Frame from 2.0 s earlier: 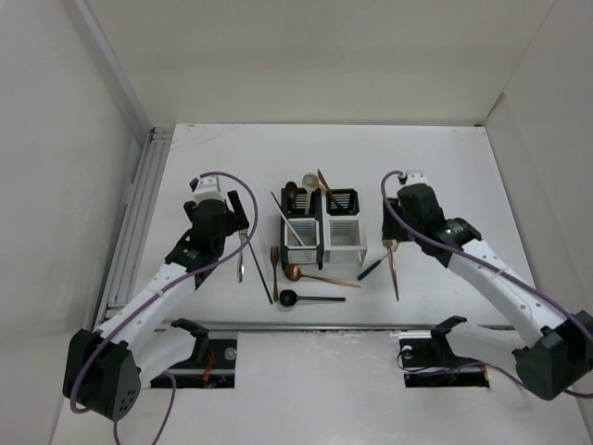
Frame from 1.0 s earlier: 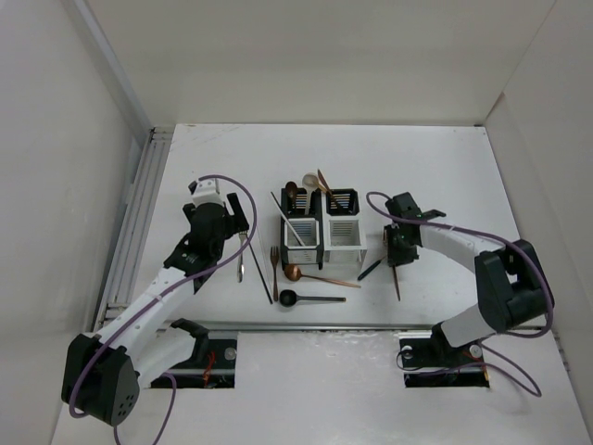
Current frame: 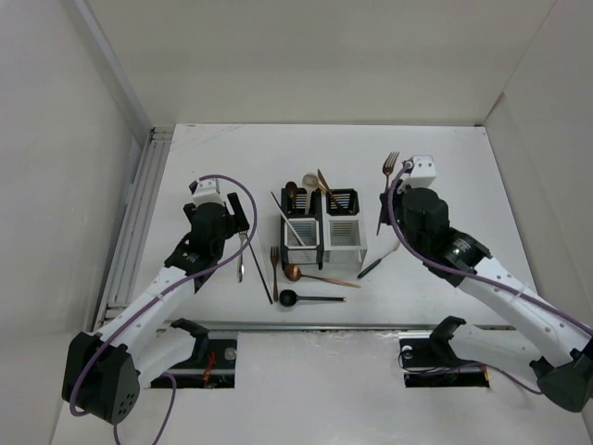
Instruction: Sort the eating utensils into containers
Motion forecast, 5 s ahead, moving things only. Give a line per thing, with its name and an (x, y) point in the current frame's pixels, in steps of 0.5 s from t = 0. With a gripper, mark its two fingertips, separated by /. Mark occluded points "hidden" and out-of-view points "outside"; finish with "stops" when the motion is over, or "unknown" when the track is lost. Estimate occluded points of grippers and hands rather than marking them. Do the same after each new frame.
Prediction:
copper fork: (385, 192) (355, 194) (348, 215) (354, 222) stops
gold fork with dark handle: (381, 258) (381, 258) (381, 258) (381, 258) (381, 258) (381, 258) (381, 258) (381, 255) (409, 216) (374, 168) (347, 199)
right gripper: (382, 197)/(387, 199) (349, 204)/(356, 206) (343, 222)/(349, 224) (343, 230)/(357, 234) (359, 237)/(372, 257) (378, 253)/(389, 268) (370, 256)/(382, 268) (373, 258)/(379, 263) (398, 228)/(402, 235) (366, 177)/(370, 183) (344, 209)/(350, 214)

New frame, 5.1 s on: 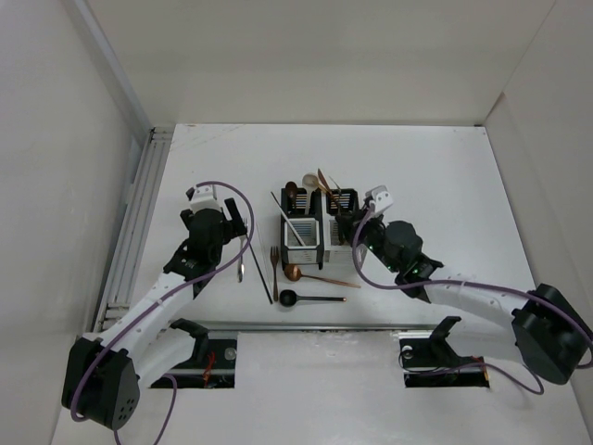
gold fork with dark handle: (341, 207) (336, 217) stops
silver fork: (242, 255) (242, 255) (242, 255) (242, 255) (241, 255) (238, 255) (232, 229) (248, 191) (309, 202) (349, 213) (353, 220)
left gripper: (184, 210)/(230, 199) (184, 210)/(230, 199) (190, 209)/(233, 200) (207, 214)/(242, 213) (222, 236)/(247, 239) (227, 250)/(243, 252) (228, 225)/(234, 226) (243, 190)/(249, 191) (303, 207)/(308, 209) (340, 225)/(345, 221) (333, 240)/(343, 219)
right gripper: (339, 217)/(346, 222) (333, 222)/(341, 232) (338, 212)/(346, 235) (357, 189)/(363, 216) (378, 185)/(382, 216) (390, 189)/(393, 222) (387, 188)/(389, 221) (394, 186)/(400, 212) (407, 190)/(428, 197) (408, 195)/(431, 202) (389, 203)/(394, 234)

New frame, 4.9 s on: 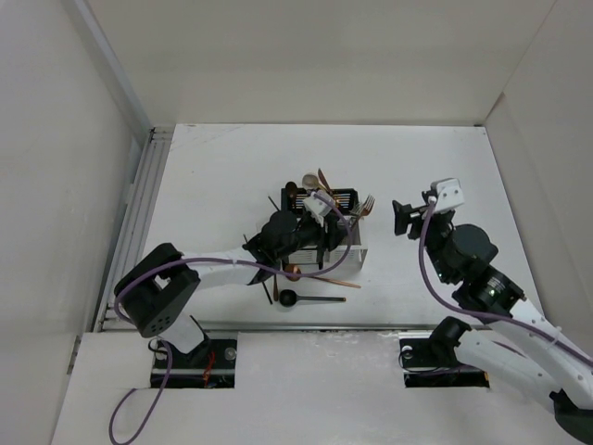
black spoon: (312, 299) (312, 299) (312, 299) hidden hidden hidden (290, 209) (296, 173) (298, 179) (294, 188) (288, 198)
left gripper: (337, 243)/(347, 222) (310, 227)/(326, 201) (188, 191)/(219, 168) (161, 213)/(193, 190) (162, 214)/(194, 191) (162, 214)/(193, 192) (154, 215)/(185, 189) (145, 222)/(173, 194) (143, 222)/(170, 193) (147, 220)/(174, 194) (153, 217)/(180, 195)
right gripper: (394, 201)/(397, 234) (367, 211)/(380, 238) (316, 277)/(332, 294) (299, 291)/(299, 316) (296, 294)/(296, 312) (298, 297)/(298, 304) (293, 210)/(292, 217) (295, 173)/(300, 172) (296, 179)/(302, 177) (298, 187)/(310, 183) (300, 195)/(318, 188)

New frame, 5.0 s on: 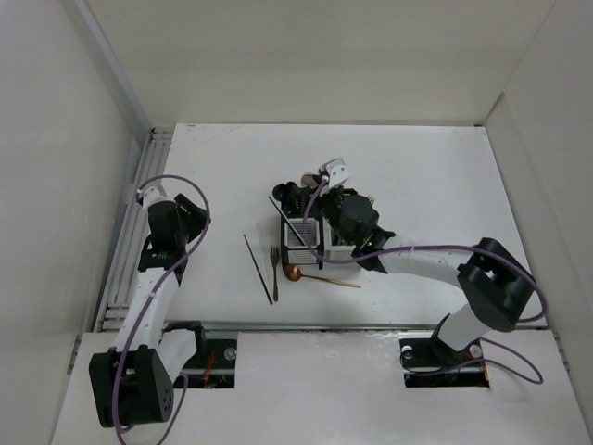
copper spoon: (322, 277) (322, 277) hidden (321, 278) (320, 280) (316, 291) (316, 290) (318, 292) (299, 242) (294, 191) (300, 182)
left gripper: (153, 217)/(180, 195) (171, 215)/(198, 194) stops
right gripper: (300, 196)/(319, 188) (296, 224)/(310, 230) (301, 270)/(298, 297) (301, 273)/(298, 297) (302, 276)/(300, 293) (302, 284)/(300, 293) (301, 283)/(299, 290) (304, 285)/(302, 292) (296, 239)/(294, 246) (294, 191)/(294, 195) (298, 185)/(303, 186)

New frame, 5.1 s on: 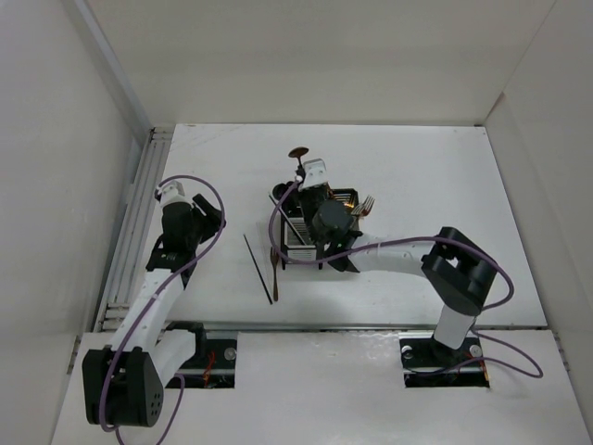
copper spoon: (302, 179) (296, 189) (294, 188) (294, 187) (294, 187) (294, 187) (294, 187) (291, 188) stops
dark brown fork: (275, 273) (275, 273) (275, 273) (275, 273) (275, 273) hidden hidden hidden hidden (281, 298) (291, 285)
black chopstick: (258, 269) (258, 269) (258, 269) (258, 269) (258, 269) (258, 269) (258, 269) (258, 269) (258, 269) (225, 281) (137, 314)
left gripper: (170, 215)/(197, 195) (168, 216)/(195, 196) (163, 216)/(190, 195) (166, 220)/(195, 199) (169, 225)/(199, 203) stops
right gripper: (299, 184)/(306, 184) (294, 199)/(304, 199) (273, 211)/(294, 220) (263, 263)/(287, 273) (263, 295)/(285, 301) (264, 292)/(283, 296) (271, 291)/(288, 296) (277, 299)/(294, 307) (274, 302)/(290, 311) (275, 299)/(286, 298) (287, 286)/(293, 283)

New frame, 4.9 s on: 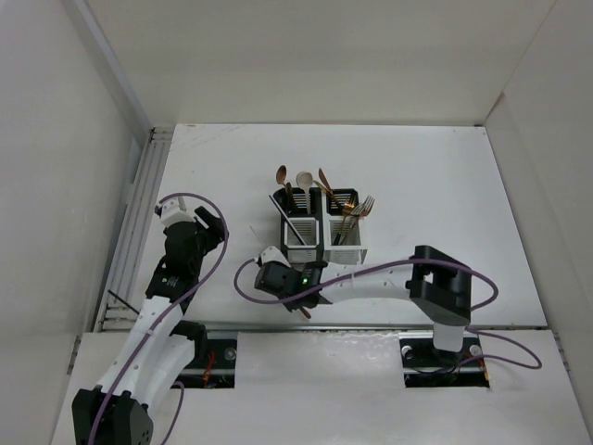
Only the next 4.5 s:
dark brown fork: (290, 298) (297, 226) (336, 181) (334, 191) (337, 208) (339, 220) stops
left gripper: (170, 228)/(199, 208) (169, 225)/(201, 206) (177, 184)/(224, 203) (195, 193)/(226, 239) (198, 241)/(211, 280) (198, 252)/(208, 288) (182, 252)/(188, 279) (99, 300)/(108, 323) (105, 307)/(114, 322) (106, 313)/(111, 321)
right gripper: (285, 298)/(291, 295) (296, 232)/(303, 227) (335, 191)/(341, 189) (333, 204)/(339, 202) (336, 217)/(343, 215) (334, 222)/(341, 242) (332, 210)/(364, 187) (323, 214)/(353, 183) (305, 215)/(331, 180) (299, 215)/(325, 181)

